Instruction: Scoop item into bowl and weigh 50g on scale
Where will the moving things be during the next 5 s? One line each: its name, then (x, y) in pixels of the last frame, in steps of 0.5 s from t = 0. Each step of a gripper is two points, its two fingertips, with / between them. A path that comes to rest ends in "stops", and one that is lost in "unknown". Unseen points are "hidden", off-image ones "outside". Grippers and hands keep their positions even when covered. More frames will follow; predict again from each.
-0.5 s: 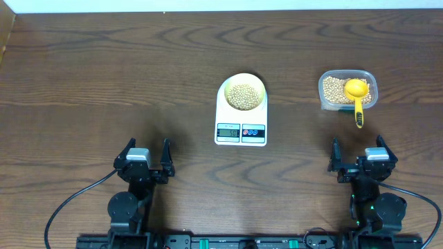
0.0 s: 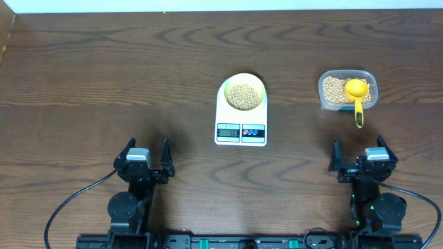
robot's right gripper: (336, 139)/(377, 137) (337, 139)/(378, 138) (340, 138)/(381, 139) (345, 137)/(386, 140) stops

